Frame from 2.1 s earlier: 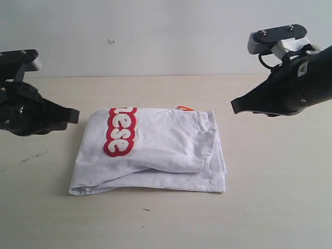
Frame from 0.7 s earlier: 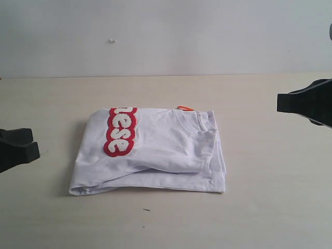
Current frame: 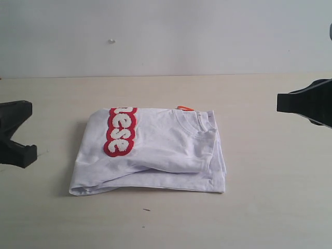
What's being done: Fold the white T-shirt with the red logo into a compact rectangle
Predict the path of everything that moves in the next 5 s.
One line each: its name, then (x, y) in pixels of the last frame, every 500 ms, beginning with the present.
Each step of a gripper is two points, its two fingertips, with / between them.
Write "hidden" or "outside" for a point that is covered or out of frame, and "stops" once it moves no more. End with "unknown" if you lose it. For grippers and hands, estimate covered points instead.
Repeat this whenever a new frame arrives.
robot's left gripper: (29, 107)/(29, 107) outside outside outside outside outside outside stops
robot's right gripper: (290, 100)/(290, 100) (290, 100)/(290, 100) (290, 100)/(290, 100) (290, 100)/(290, 100) (290, 100)/(290, 100) (290, 100)/(290, 100) (290, 100)/(290, 100) (290, 100)/(290, 100) (290, 100)/(290, 100) (290, 100)/(290, 100) (297, 100)/(297, 100)

